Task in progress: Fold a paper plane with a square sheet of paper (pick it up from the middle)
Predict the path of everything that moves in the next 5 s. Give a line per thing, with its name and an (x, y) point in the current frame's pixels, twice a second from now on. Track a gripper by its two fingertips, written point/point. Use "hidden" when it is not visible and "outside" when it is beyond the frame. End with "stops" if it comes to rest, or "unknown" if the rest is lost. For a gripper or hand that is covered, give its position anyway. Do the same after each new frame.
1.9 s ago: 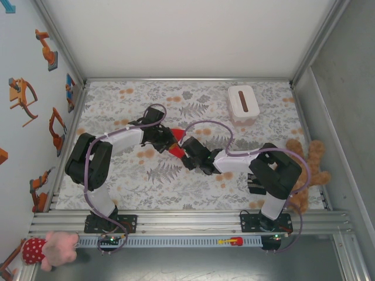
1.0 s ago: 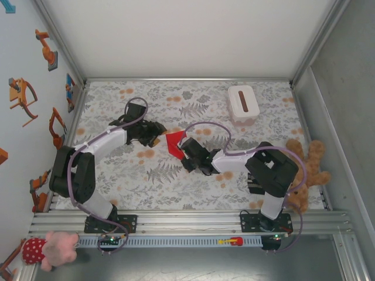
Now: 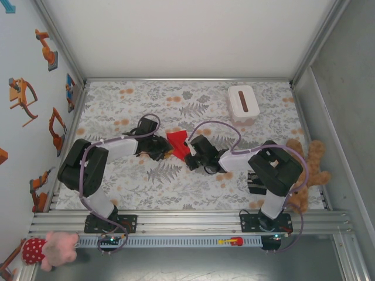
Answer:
robot's left gripper: (171, 153)/(173, 151) (174, 152)/(176, 150) (174, 152)/(177, 149) (174, 152)/(177, 149) (171, 152)/(174, 148) (178, 149)/(182, 144) (180, 149)/(186, 143) stops

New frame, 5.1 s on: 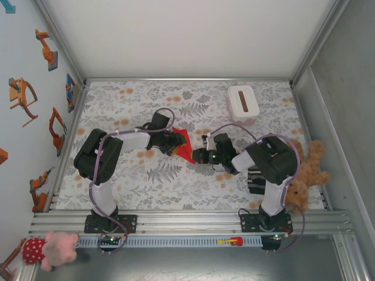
robot's left gripper: (179, 150)/(186, 145) (179, 150)/(185, 145) (179, 150)/(185, 146) (179, 150)/(185, 146) (179, 150)/(185, 146) (179, 144)/(184, 141) (184, 144)/(186, 142) stops

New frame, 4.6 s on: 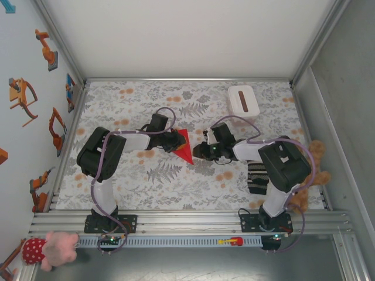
robot's right gripper: (192, 154)/(196, 155) (190, 157)/(193, 158) (191, 158)/(193, 158) (191, 158)/(193, 158) (191, 158)/(193, 158) (191, 153)/(193, 154) (188, 157)/(188, 157) (187, 158)/(188, 159) (188, 159)/(188, 159) (187, 157)/(188, 157) (189, 148)/(189, 148)

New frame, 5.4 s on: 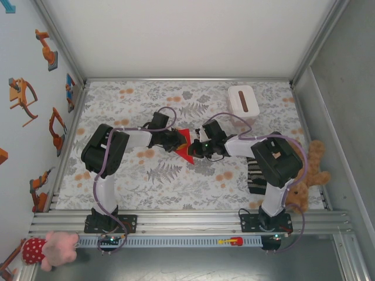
robot's left gripper: (186, 146)/(187, 144) (186, 145)/(188, 144) (185, 142)/(187, 141) (187, 146)/(189, 145) (188, 147)/(190, 146) (188, 147)/(190, 146) (187, 147)/(189, 146) (187, 147)/(189, 146) (188, 147)/(190, 146) (188, 146)/(190, 145) (185, 137)/(187, 136)
robot's right gripper: (187, 153)/(187, 153) (189, 157)/(189, 157) (190, 158)/(190, 158) (190, 158)/(190, 158) (190, 158)/(191, 158) (191, 160)/(192, 160) (193, 163)/(193, 163) (195, 159)/(195, 159) (191, 157)/(191, 157) stops

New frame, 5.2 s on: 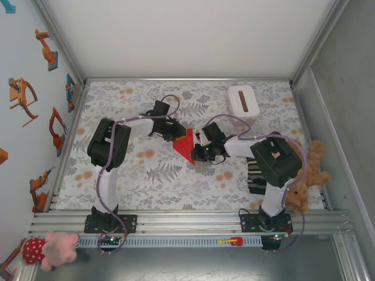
robot's left gripper: (184, 137)/(187, 136) (182, 136)/(184, 135) (166, 122)/(168, 120) (183, 132)/(185, 131) (185, 140)/(186, 140) (184, 141)/(186, 140) (184, 141)/(185, 140) (184, 141)/(185, 140) (182, 133)/(187, 130) (163, 139)/(171, 132) (164, 138)/(173, 130)
robot's right gripper: (191, 159)/(191, 159) (192, 159)/(192, 159) (192, 159)/(192, 159) (192, 159)/(192, 159) (193, 159)/(193, 159) (190, 151)/(190, 151) (188, 153)/(188, 153) (199, 168)/(199, 168) (197, 152)/(199, 152) (190, 141)/(194, 142) (189, 141)/(189, 141)

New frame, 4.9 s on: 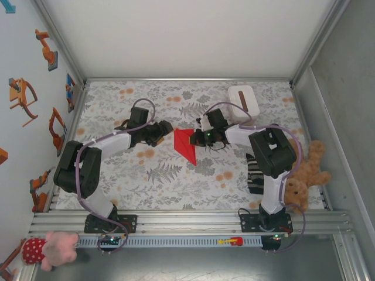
folded red paper: (185, 144) (185, 125) (182, 117) (182, 115) (184, 114) (174, 116) (150, 123) (159, 130) (165, 133) (159, 140) (166, 139)
robot's left gripper: (164, 138)/(173, 131) (171, 129)/(179, 122) (182, 124)/(186, 121) (185, 123)/(186, 121) (186, 121)/(186, 121) (178, 122)/(179, 122) (151, 127)/(153, 128) (159, 135)/(160, 136) (165, 141)/(168, 143) (174, 146)/(182, 149) (161, 143)/(176, 141)
robot's right gripper: (189, 142)/(189, 142) (189, 123)/(189, 123) (187, 115)/(187, 115) (188, 113)/(188, 113) (191, 113)/(191, 114) (208, 117)/(213, 119) (221, 125)/(228, 127) (223, 126)/(230, 128) (223, 128)/(229, 130) (223, 129)/(229, 131) (220, 128)/(227, 132)

